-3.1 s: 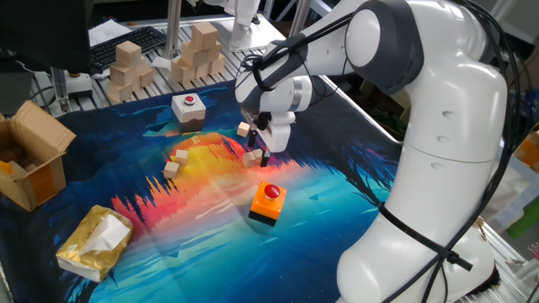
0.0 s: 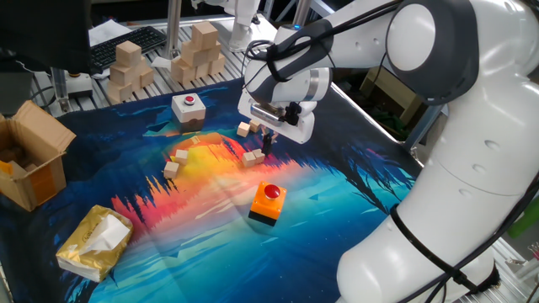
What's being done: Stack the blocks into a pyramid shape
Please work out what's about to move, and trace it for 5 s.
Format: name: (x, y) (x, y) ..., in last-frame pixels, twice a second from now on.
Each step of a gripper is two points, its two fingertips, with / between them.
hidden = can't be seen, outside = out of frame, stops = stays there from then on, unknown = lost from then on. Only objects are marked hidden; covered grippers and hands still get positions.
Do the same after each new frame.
gripper: (277, 161)/(253, 147) (265, 154)/(265, 154) (264, 154)/(264, 154) (245, 160)/(245, 160) (229, 167)/(229, 167) (210, 174)/(210, 174) (195, 173)/(195, 173) (188, 172)/(188, 172) stops

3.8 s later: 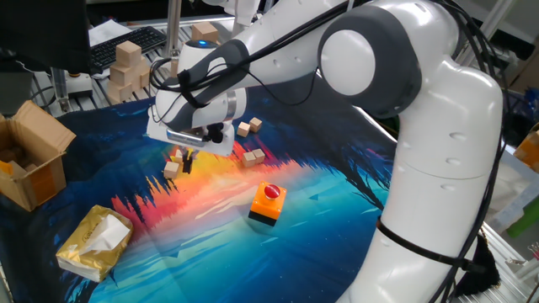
gripper: (187, 172)/(187, 172) (187, 172)/(187, 172) (186, 172)/(186, 172) (185, 172)/(185, 172) (180, 169)/(180, 169) (180, 169)/(180, 169) (180, 169)/(180, 169) (194, 172)/(163, 164) (181, 181)/(150, 171) (179, 182)/(148, 172) (184, 172)/(153, 164)

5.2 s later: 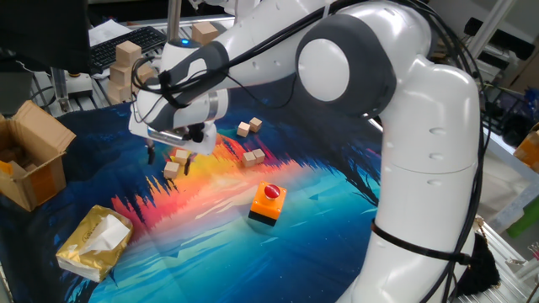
small wooden cube: (171, 170) (171, 170) (171, 170) (171, 170) (171, 170) (171, 170) (171, 170) (170, 170) (170, 170) (175, 167) (185, 164)
gripper: (184, 173)/(153, 164) (184, 173)/(153, 164) (185, 173)/(154, 164) (186, 175)/(155, 167) (186, 175)/(155, 167) (186, 174)/(155, 167) (186, 174)/(155, 167) (186, 174)/(155, 167) (184, 174)/(158, 167) (180, 169)/(171, 166) (191, 166)/(183, 162)

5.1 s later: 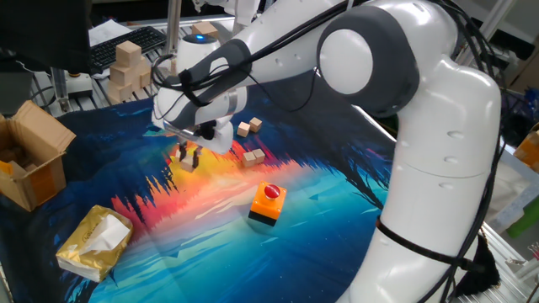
small wooden cube: (188, 163) (204, 163) (221, 162) (222, 162) (224, 162) (227, 161) (232, 161) (234, 162) (238, 161) (243, 162) (243, 162)
gripper: (191, 166)/(183, 162) (205, 166)/(198, 162) (219, 166)/(212, 162) (226, 164)/(221, 159) (227, 164)/(221, 159) (226, 164)/(221, 159) (232, 163)/(227, 157) (236, 165)/(231, 159) (239, 164)/(235, 159) (242, 164)/(238, 158) (245, 165)/(240, 159)

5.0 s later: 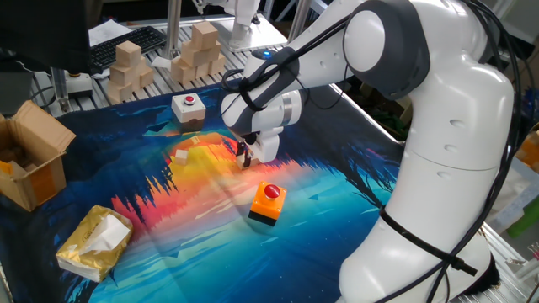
gripper: (245, 165)/(240, 159) (245, 165)/(240, 159) (245, 165)/(240, 159) (245, 165)/(240, 159) (245, 165)/(240, 159) (245, 165)/(240, 159) (251, 171)/(234, 153) (248, 170)/(230, 152) (246, 170)/(225, 152) (233, 172)/(208, 156) (222, 170)/(195, 156)

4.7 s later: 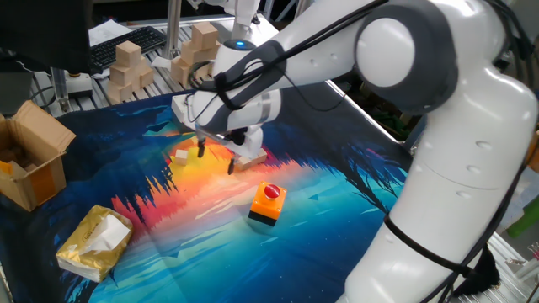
gripper: (227, 172)/(201, 158) (219, 168)/(192, 155) (213, 164)/(185, 153) (214, 163)/(185, 153) (214, 163)/(185, 154) (214, 162)/(184, 155) (205, 161)/(176, 150) (199, 164)/(170, 154) (197, 162)/(167, 153) stops

